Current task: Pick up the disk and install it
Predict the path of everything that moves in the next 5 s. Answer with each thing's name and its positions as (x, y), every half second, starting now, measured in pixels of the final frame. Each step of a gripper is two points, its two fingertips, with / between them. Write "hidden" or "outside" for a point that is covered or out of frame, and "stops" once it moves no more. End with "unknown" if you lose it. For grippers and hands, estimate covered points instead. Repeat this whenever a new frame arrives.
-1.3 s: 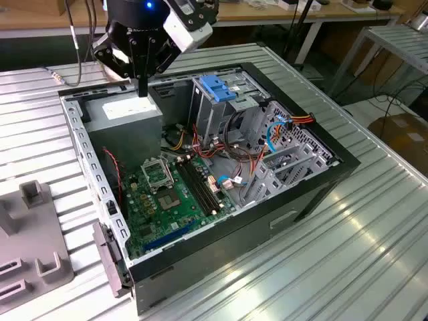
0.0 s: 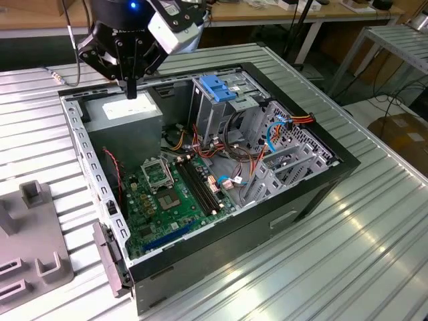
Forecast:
gripper: (133, 98)/(133, 98) (129, 99)/(129, 99) (126, 99)/(126, 99) (122, 100)/(122, 100) (117, 101)/(117, 101) (109, 103)/(109, 103) (102, 105)/(101, 105) (93, 106)/(93, 106) (84, 108)/(84, 108) (76, 108)/(75, 108) (66, 109)/(66, 109)

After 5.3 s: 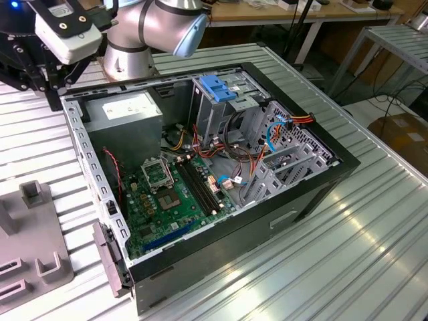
gripper: (58, 111)/(58, 111) (47, 112)/(47, 113) (34, 115)/(34, 115) (22, 117)/(21, 117) (7, 119)/(7, 119) outside outside outside outside outside outside

